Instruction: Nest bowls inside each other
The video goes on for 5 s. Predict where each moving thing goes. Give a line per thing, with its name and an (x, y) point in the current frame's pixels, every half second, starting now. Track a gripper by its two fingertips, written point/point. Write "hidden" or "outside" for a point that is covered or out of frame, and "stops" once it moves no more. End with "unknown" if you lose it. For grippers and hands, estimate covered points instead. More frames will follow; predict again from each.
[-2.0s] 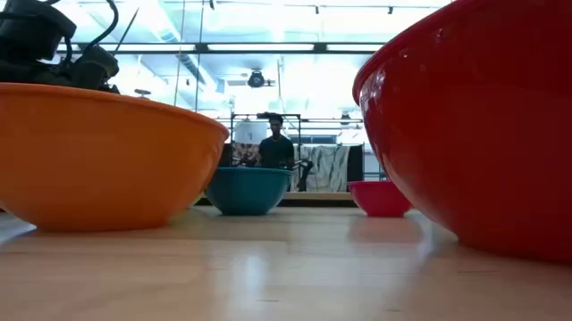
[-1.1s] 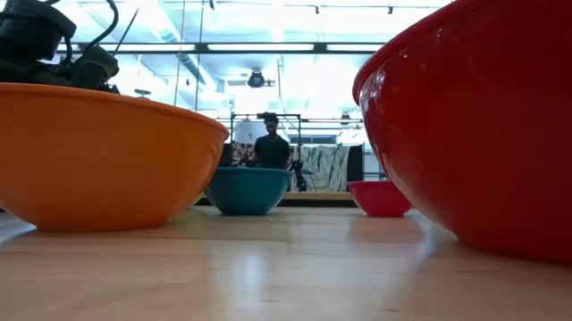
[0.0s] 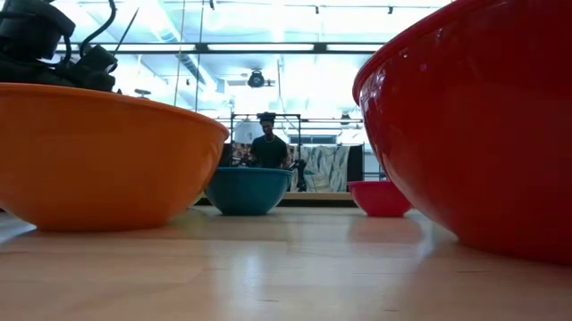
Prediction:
robot's left gripper: (156, 126)/(158, 125) (157, 123)/(158, 125) (141, 86)/(146, 79) (144, 79)/(148, 71) (148, 73)/(153, 66) (156, 94)/(165, 84) (171, 100)/(176, 86) (187, 70)/(189, 56) (158, 39)/(156, 20) (128, 25)/(121, 4) (116, 65)/(110, 50)
robot's right gripper: (462, 62)/(458, 74) (459, 33)/(454, 45) (451, 7)/(449, 20) (400, 46)/(402, 57) (328, 65)/(332, 73) (292, 97)/(297, 105) (270, 68)/(275, 87) (251, 38)/(260, 67) outside/(261, 36) (215, 58)/(245, 91) (210, 97)/(235, 117)

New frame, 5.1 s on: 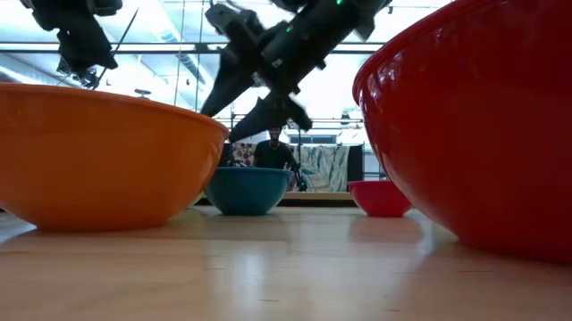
orange bowl: (102, 155) (102, 155) (119, 151) (122, 105) (217, 26) (376, 8) hidden hidden hidden hidden hidden
robot's left gripper: (115, 68)/(110, 53) (111, 72)/(106, 57) (110, 73)/(106, 57) (111, 41)/(105, 19) outside outside (150, 68)/(148, 55) (136, 109)/(137, 105) (133, 114)/(136, 109) (134, 115)/(136, 111) (137, 118)/(137, 115)
robot's right gripper: (201, 106)/(226, 128) (196, 138)/(221, 157) (213, 151)/(219, 155) (205, 142)/(206, 144) (244, 56)/(245, 57) (432, 4)/(433, 6) (527, 74)/(527, 76) (541, 103)/(541, 112) (546, 81)/(547, 99) (536, 87)/(562, 100) (474, 45)/(496, 62)

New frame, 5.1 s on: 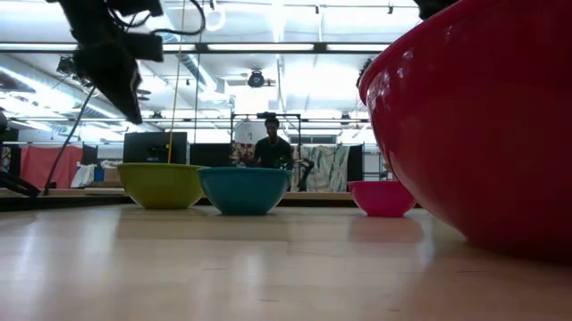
large red bowl: (512, 122) (512, 122) (512, 122) (512, 122) (512, 122) (512, 122) (512, 122) (520, 123) (530, 123) stops
lime green bowl: (164, 185) (164, 185) (164, 185) (164, 185) (183, 146) (201, 107) (256, 69) (370, 44) (469, 39) (509, 40) hidden
robot's left gripper: (140, 124)/(137, 124) (158, 153)/(151, 161) (153, 179)/(146, 186) (147, 186)/(146, 187) (140, 174)/(140, 174) (165, 117)/(165, 117) (226, 53)/(226, 53) outside outside outside (515, 38)/(515, 38)
robot's right gripper: (448, 46)/(467, 63) (396, 44)/(412, 61) (393, 45)/(409, 62) (387, 45)/(402, 61) (386, 48)/(401, 63) (393, 61)/(408, 74) (447, 45)/(454, 57) (480, 33)/(484, 45) (481, 28)/(485, 39) stops

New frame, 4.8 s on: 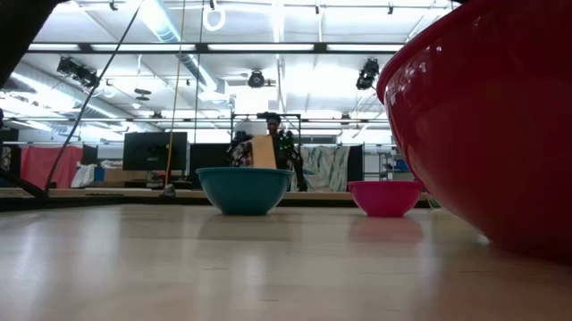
teal bowl: (245, 190) (245, 190) (245, 190) (245, 190) (245, 190) (245, 190) (245, 190) (245, 190) (254, 176) (298, 105) (342, 29)
robot's left gripper: (543, 12)/(543, 12) (491, 50)/(490, 50) (499, 50)/(482, 53) (511, 23)/(491, 21) outside (326, 53)/(324, 43) (238, 129)/(232, 130) (237, 171)/(227, 179) (231, 188)/(230, 188) (290, 92)/(290, 92) (333, 10)/(333, 10)
robot's right gripper: (480, 26)/(484, 38) (477, 23)/(481, 36) (473, 20)/(477, 33) (473, 19)/(477, 32) (474, 16)/(476, 31) (433, 17)/(434, 32) (419, 21)/(423, 35) (407, 28)/(413, 42) (407, 30)/(413, 43) (407, 35)/(412, 48) (408, 39)/(413, 51)

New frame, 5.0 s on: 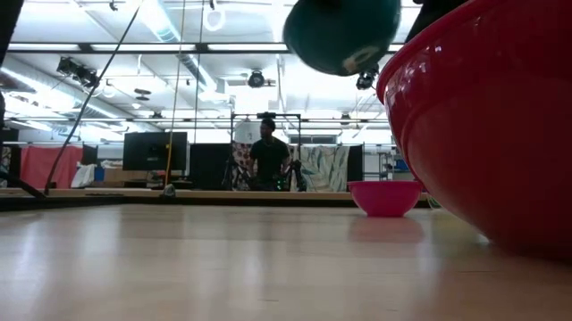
large red bowl: (530, 123) (530, 123) (530, 123) (530, 123) (523, 123) (516, 122) stops
teal bowl: (342, 29) (407, 8) (457, 5) (496, 13) hidden hidden hidden hidden hidden hidden hidden
robot's left gripper: (333, 10)/(333, 10) outside outside outside (509, 65)/(508, 65) (527, 51)/(524, 48) (518, 49)/(511, 39) (431, 3)/outside (322, 19)/outside (222, 57)/(220, 39) (190, 62)/(185, 40)
robot's right gripper: (408, 39)/(413, 51) (439, 37)/(442, 48) (450, 36)/(453, 47) (449, 36)/(453, 48) (449, 36)/(452, 47) (448, 36)/(452, 47) (446, 34)/(449, 45) (454, 34)/(456, 48) (419, 132)/(426, 137) (399, 177)/(409, 181) (404, 203)/(405, 203)

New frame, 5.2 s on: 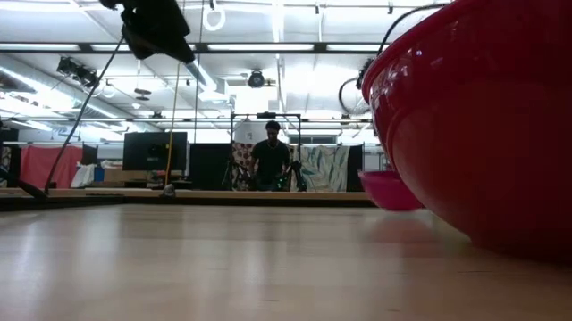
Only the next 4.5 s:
robot's left gripper: (192, 59)/(187, 36) (229, 22)/outside (240, 38)/(240, 15) (249, 45)/(251, 25) (250, 46)/(252, 27) (204, 15)/(204, 3) (179, 32)/(180, 24) (144, 81)/(147, 73) (142, 117)/(145, 108) (145, 122)/(147, 118)
robot's right gripper: (405, 190)/(405, 190) (419, 86)/(419, 87) (486, 35)/(485, 37) (513, 130)/(512, 131) (525, 151)/(516, 157) (446, 22)/(442, 44) (443, 37)/(440, 59) (463, 68)/(461, 88) (462, 90)/(462, 110) (460, 90)/(458, 108)

